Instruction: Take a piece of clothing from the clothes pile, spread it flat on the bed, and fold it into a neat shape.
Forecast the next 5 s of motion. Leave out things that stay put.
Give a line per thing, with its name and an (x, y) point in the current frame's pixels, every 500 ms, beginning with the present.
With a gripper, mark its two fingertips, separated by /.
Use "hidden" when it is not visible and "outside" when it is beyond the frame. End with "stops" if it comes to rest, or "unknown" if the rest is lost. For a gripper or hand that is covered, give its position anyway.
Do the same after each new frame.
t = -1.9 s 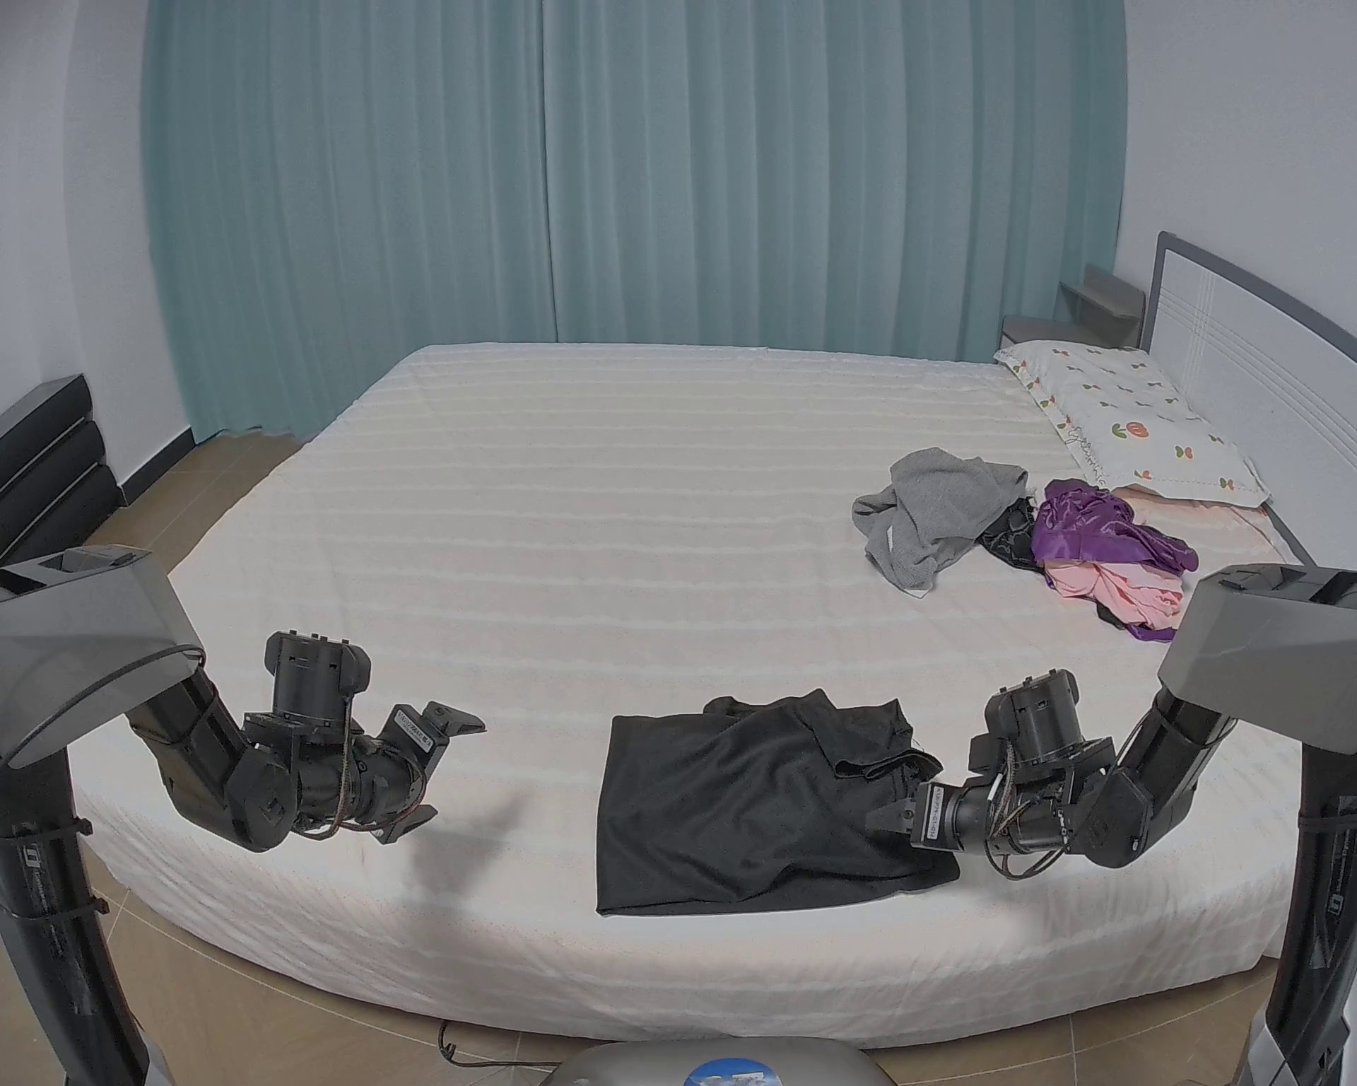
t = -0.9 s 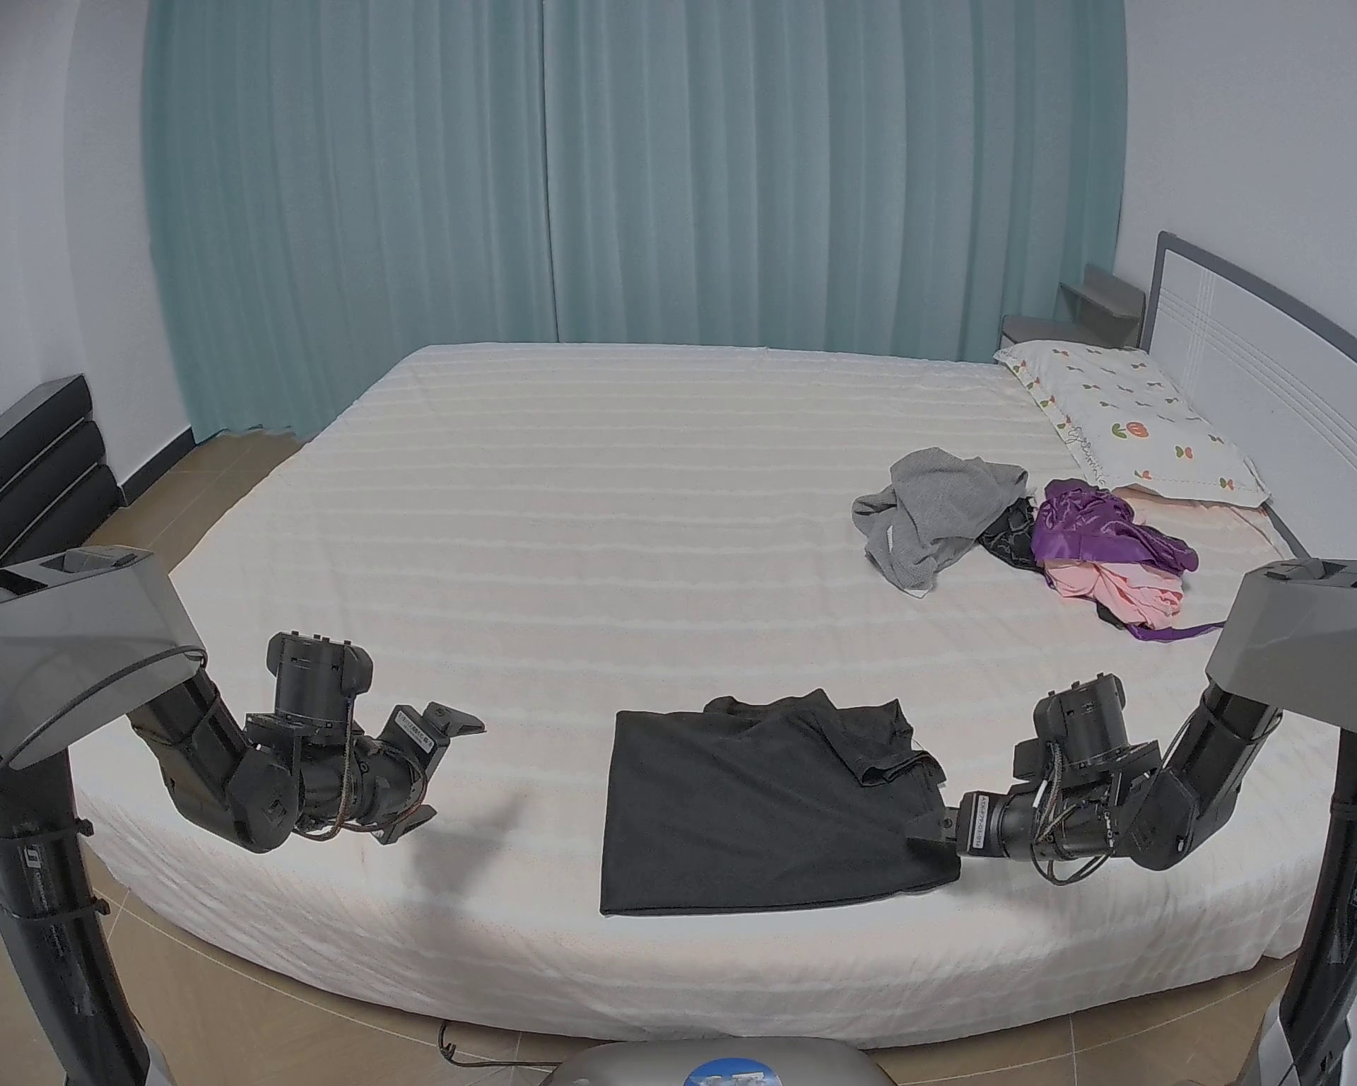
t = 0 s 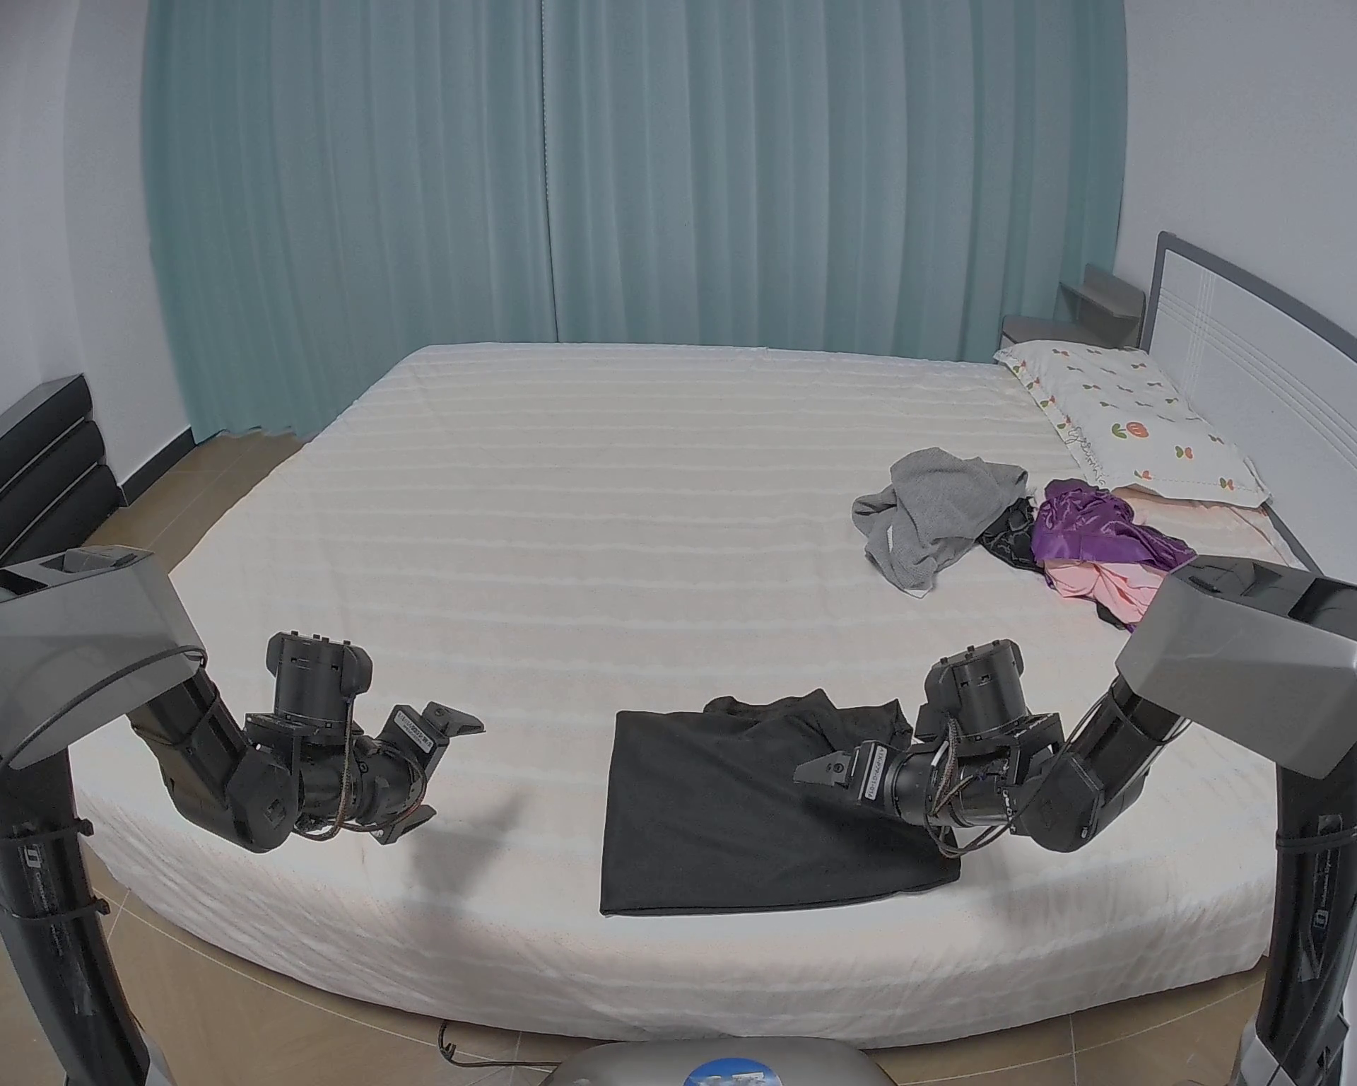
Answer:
robot's right gripper: (802, 775)/(879, 804) (796, 772)/(871, 803) (814, 742)/(885, 777) (838, 712)/(907, 751) (861, 689)/(929, 729) (881, 664)/(949, 708) (891, 658)/(959, 700) (881, 677)/(950, 716) (856, 708)/(927, 741) (855, 681)/(923, 714) (912, 694)/(915, 696)

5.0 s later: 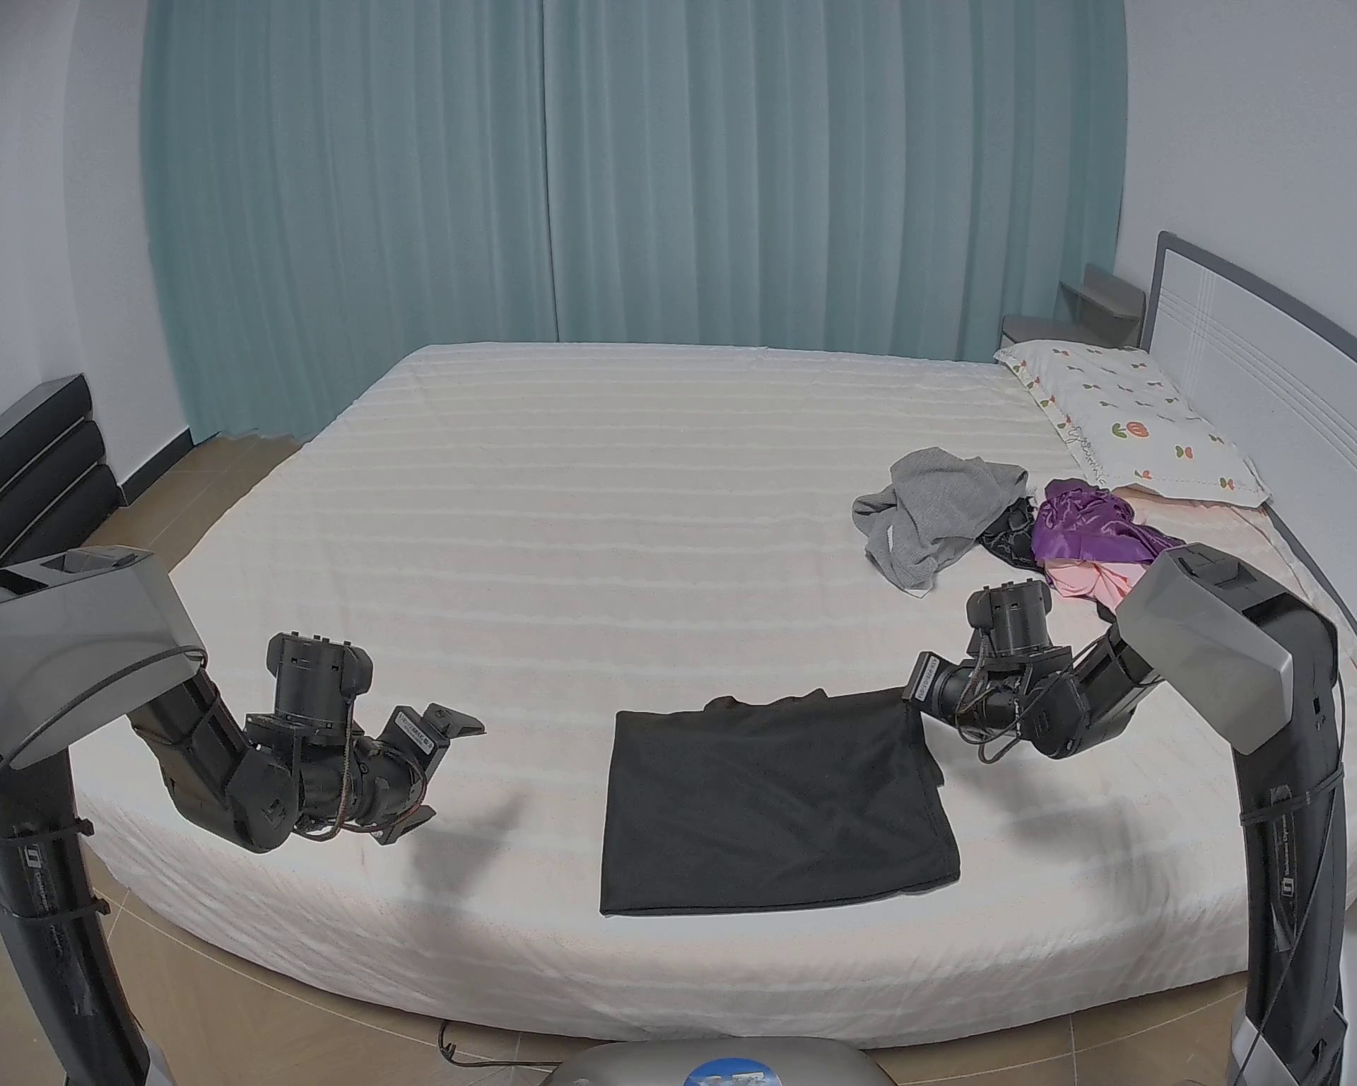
robot's right gripper: (912, 694)/(915, 696) (919, 693)/(923, 695) (896, 724)/(963, 759) (907, 808)/(977, 829) (948, 837)/(952, 838) (955, 846)/(969, 848) (906, 749)/(974, 772) (878, 688)/(941, 721) (907, 694)/(916, 699) (919, 691)/(922, 693) (908, 684)/(938, 705)

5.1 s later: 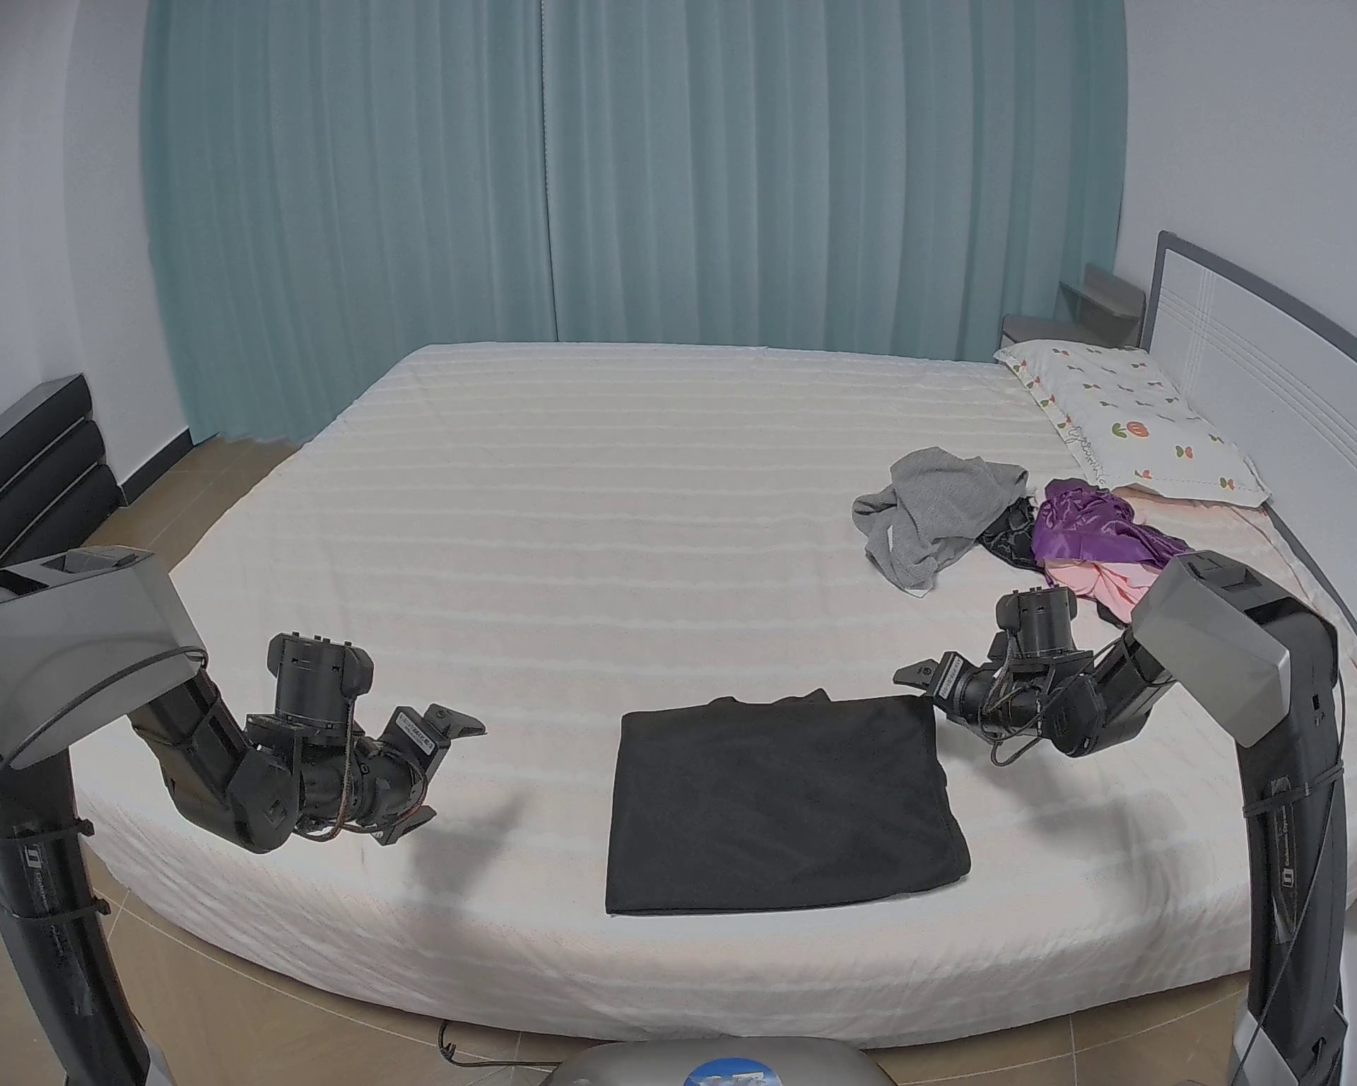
black garment: (782, 806) (767, 807) (751, 807) (736, 808) (695, 820) stops
robot's left gripper: (433, 811)/(480, 731) (433, 811)/(481, 731) (434, 821)/(482, 742) (438, 823)/(487, 744) (435, 823)/(487, 747) (439, 831)/(496, 760) (439, 833)/(496, 762) (451, 819)/(518, 759) (490, 795)/(565, 756) (505, 805)/(581, 773) (538, 796)/(552, 790)
robot's right gripper: (900, 679)/(950, 714) (944, 687)/(994, 743) (975, 695)/(1007, 767) (972, 712)/(1002, 783) (967, 725)/(998, 794) stops

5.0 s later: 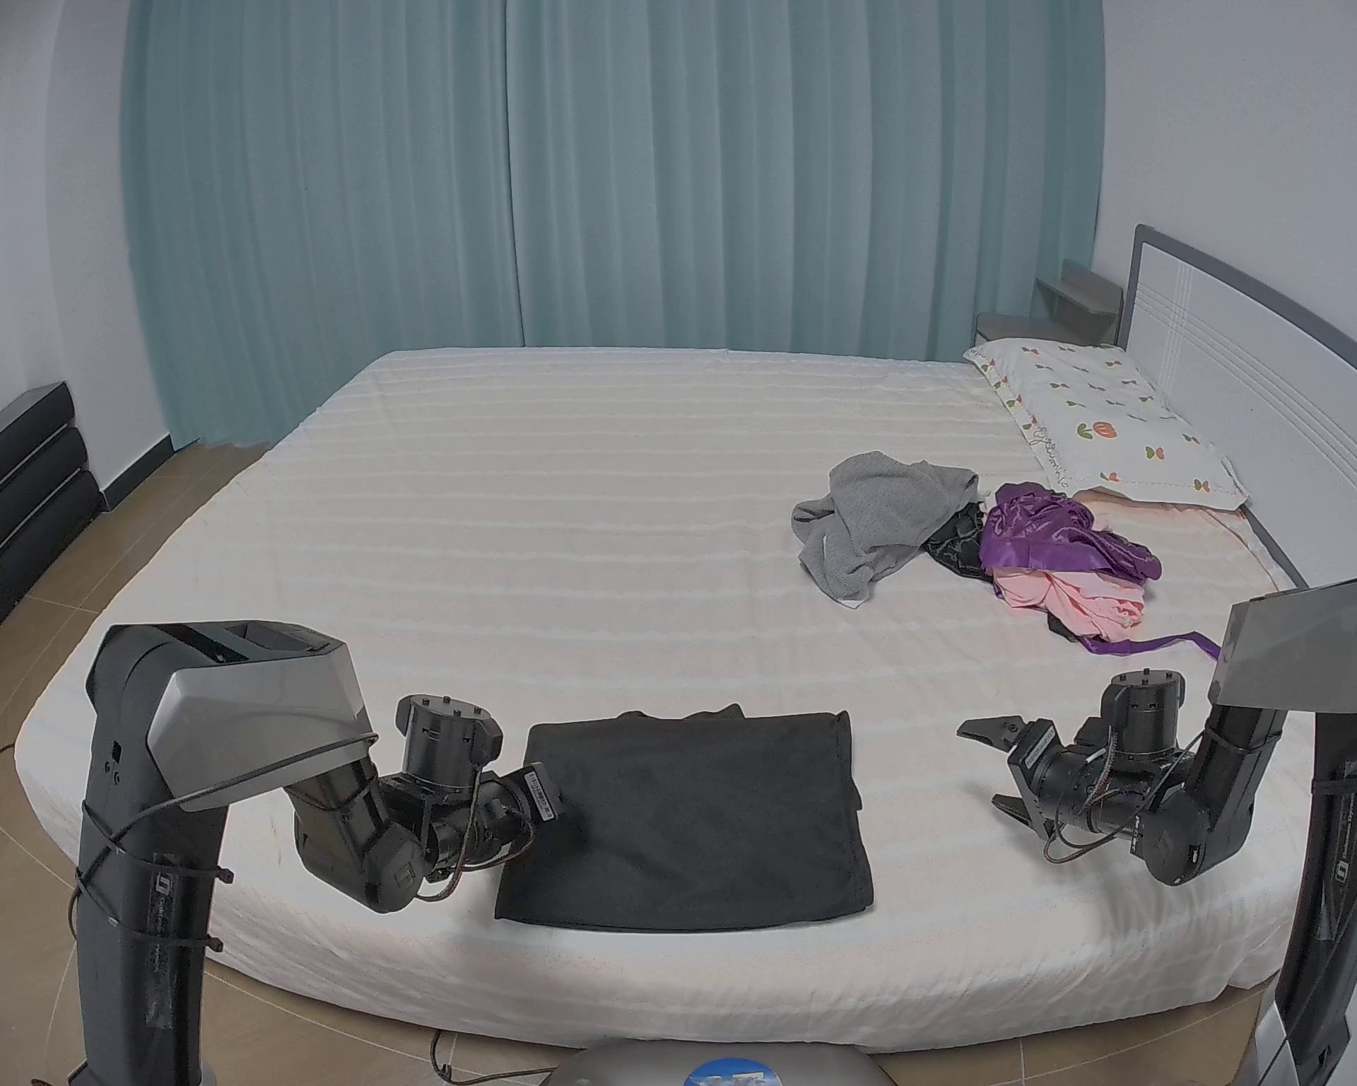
black garment: (687, 823) (685, 823) (683, 823) (685, 824) (689, 825) (670, 827) (662, 827) (647, 823) (653, 834) stops
robot's left gripper: (538, 796)/(552, 790) (536, 794)/(540, 792) (533, 797)/(538, 794) (530, 795)/(535, 793) (524, 793)/(528, 791) (507, 791)/(511, 788) (496, 786)/(500, 783) (488, 776)/(493, 773) (478, 796)/(511, 773) (458, 813)/(525, 763) (449, 795)/(512, 737)

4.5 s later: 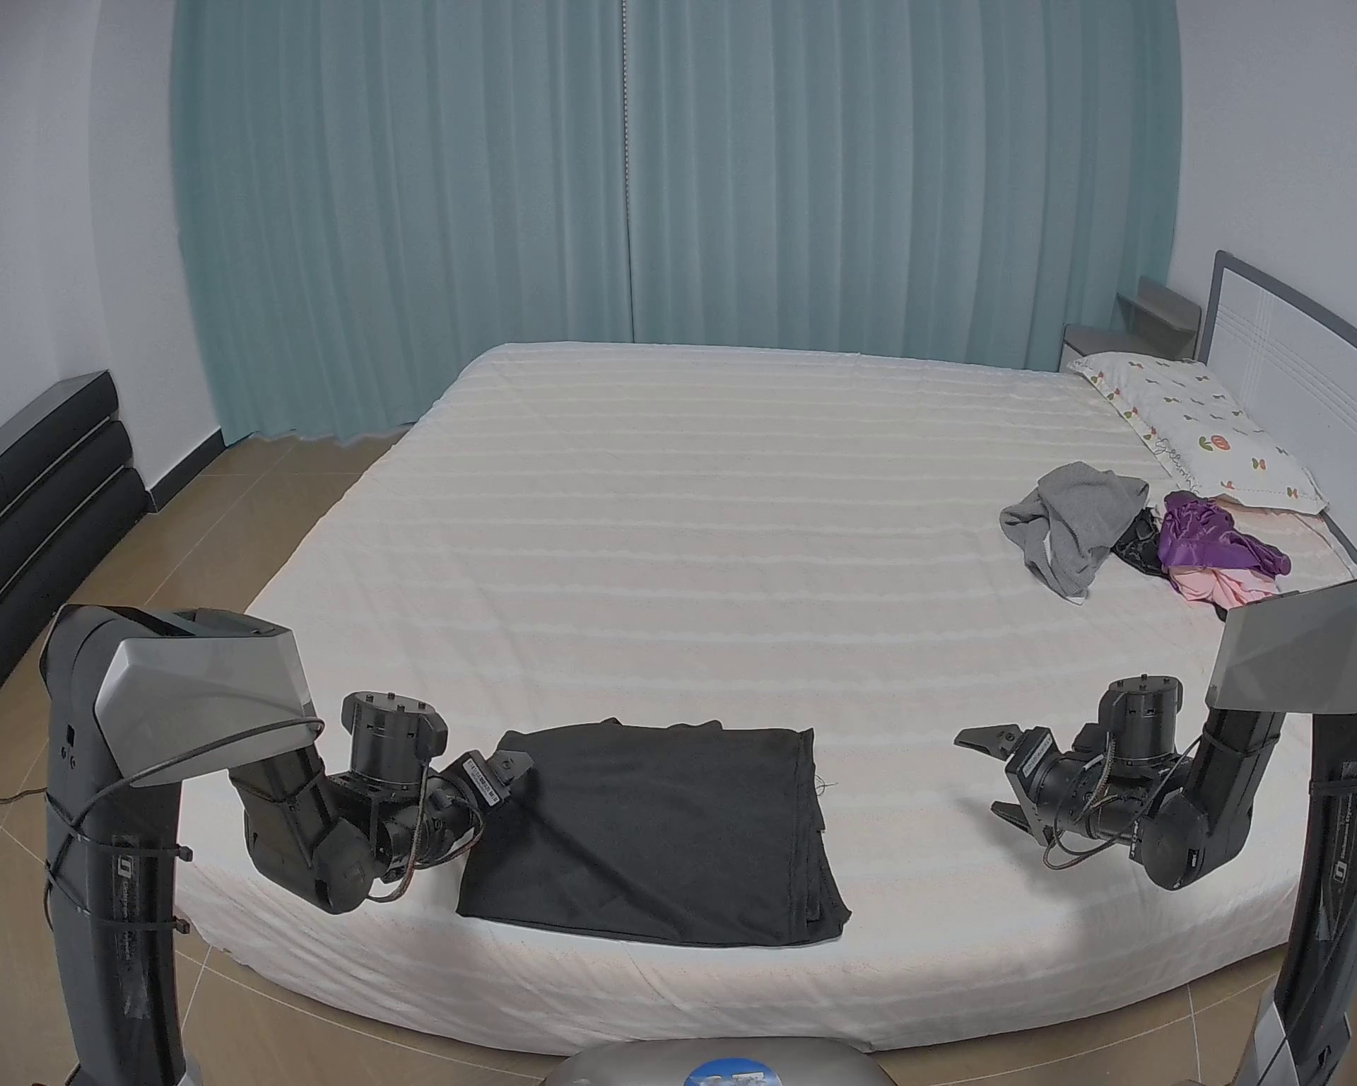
robot's left gripper: (458, 813)/(525, 763) (449, 795)/(512, 737) (381, 711)/(446, 644) (207, 634)/(286, 567) (30, 695)/(103, 658) outside outside/(45, 869) (18, 873)/(110, 914) (64, 905)/(156, 952) stops
robot's right gripper: (961, 740)/(996, 805) (963, 737)/(998, 803) (1001, 682)/(1037, 749) (1131, 639)/(1175, 685) (1229, 824)/(1281, 798) (1298, 895)/outside (1347, 878)/outside (1319, 878)/outside (1266, 922)/(1341, 869) stops

